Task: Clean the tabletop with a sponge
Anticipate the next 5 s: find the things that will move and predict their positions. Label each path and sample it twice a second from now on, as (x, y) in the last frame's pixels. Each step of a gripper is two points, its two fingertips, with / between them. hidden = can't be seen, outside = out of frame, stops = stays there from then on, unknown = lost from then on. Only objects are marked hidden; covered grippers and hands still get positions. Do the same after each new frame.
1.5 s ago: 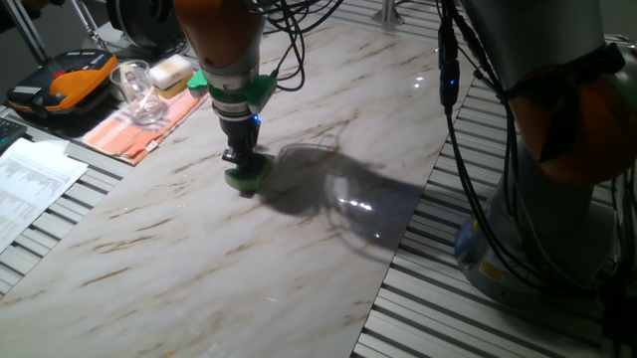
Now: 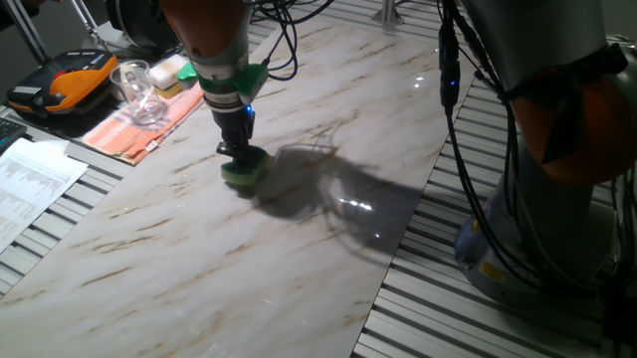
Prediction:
green sponge: (245, 167) (245, 169) (246, 171) (248, 170) (251, 165) (256, 161) (265, 153) (273, 146) (281, 142) (286, 140) (286, 139)
gripper: (241, 161)/(242, 159) (243, 167)/(244, 165) (243, 169)/(245, 167) (246, 166)/(247, 164) (248, 159)/(249, 157) (254, 156)/(255, 155) (266, 150)/(267, 148) (271, 140)/(272, 138) (280, 140)/(280, 139) (287, 137)/(288, 136) (287, 137)/(288, 136)

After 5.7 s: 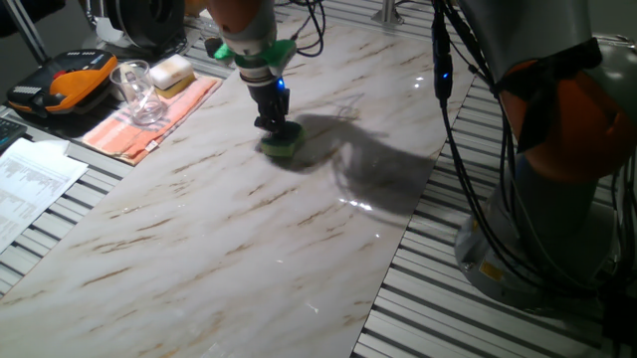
green sponge: (282, 140) (279, 140) (272, 142) (264, 143) (268, 142) (265, 146) (258, 154) (251, 164) (246, 177) (239, 193) (232, 210)
gripper: (280, 137)/(281, 135) (277, 136)/(278, 134) (268, 135)/(269, 134) (261, 139)/(262, 137) (267, 137)/(268, 135) (262, 138)/(263, 137) (255, 145)/(256, 144) (249, 154)/(250, 153) (243, 169)/(245, 168) (236, 187)/(238, 185) (230, 205)/(232, 203)

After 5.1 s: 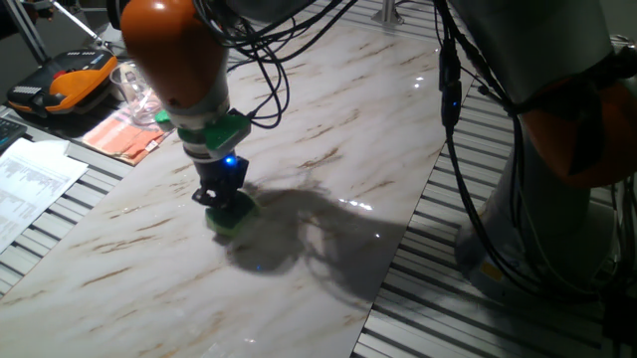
green sponge: (231, 214) (228, 223) (226, 224) (221, 212) (217, 199) (219, 184) (224, 172) (233, 161) (240, 153) (246, 150) (248, 149)
gripper: (228, 208)/(230, 207) (222, 216)/(224, 215) (218, 215)/(220, 213) (213, 200)/(215, 199) (212, 189)/(214, 187) (214, 179)/(216, 177) (220, 165)/(222, 163) (230, 155)/(232, 154) (238, 146)/(240, 144) (247, 144)/(248, 142) (245, 147)/(247, 145)

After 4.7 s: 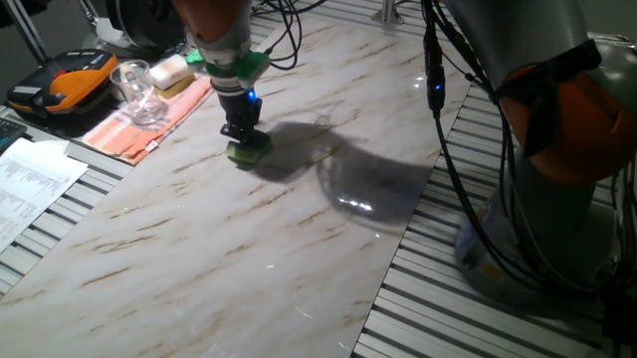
green sponge: (249, 148) (247, 149) (246, 149) (246, 149) (245, 149) (246, 148) (249, 145) (251, 142) (255, 137) (259, 130) (264, 123)
gripper: (247, 145)/(248, 143) (244, 147)/(246, 146) (244, 148)/(246, 146) (244, 148)/(246, 146) (244, 148)/(245, 146) (241, 142)/(242, 141) (245, 141)/(246, 139) (247, 140)/(248, 139) (253, 132)/(254, 131) (259, 119)/(259, 117) (261, 117)/(262, 115)

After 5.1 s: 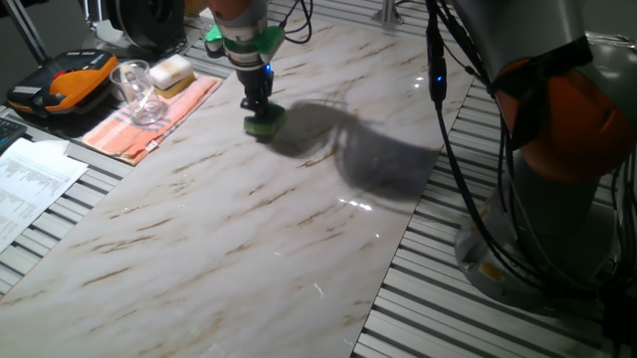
green sponge: (265, 121) (270, 114) (269, 113) (258, 120) (245, 127) (237, 133) (231, 138) (226, 147) (221, 158) (217, 163) (214, 161)
gripper: (262, 116)/(263, 114) (266, 109)/(267, 108) (269, 110)/(269, 109) (253, 112)/(254, 111) (242, 121)/(243, 120) (232, 128)/(234, 126) (226, 133)/(228, 132) (222, 142)/(224, 141) (217, 154)/(218, 152) (213, 160)/(214, 159) (208, 159)/(209, 157)

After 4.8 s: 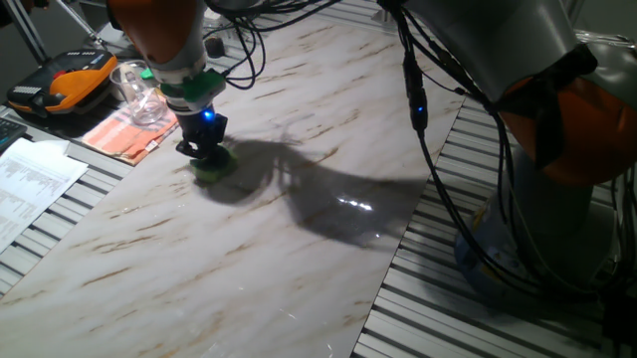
green sponge: (214, 164) (213, 156) (218, 148) (226, 136) (235, 126) (246, 117) (253, 111) (248, 112) (238, 117) (227, 125) (217, 135)
gripper: (210, 161)/(211, 160) (210, 150)/(211, 148) (215, 144)/(216, 143) (224, 128)/(225, 127) (230, 122)/(231, 121) (243, 111)/(244, 109) (255, 108)/(256, 106) (246, 110)/(247, 109) (235, 111)/(236, 110) (223, 119)/(224, 118) (214, 129)/(215, 127)

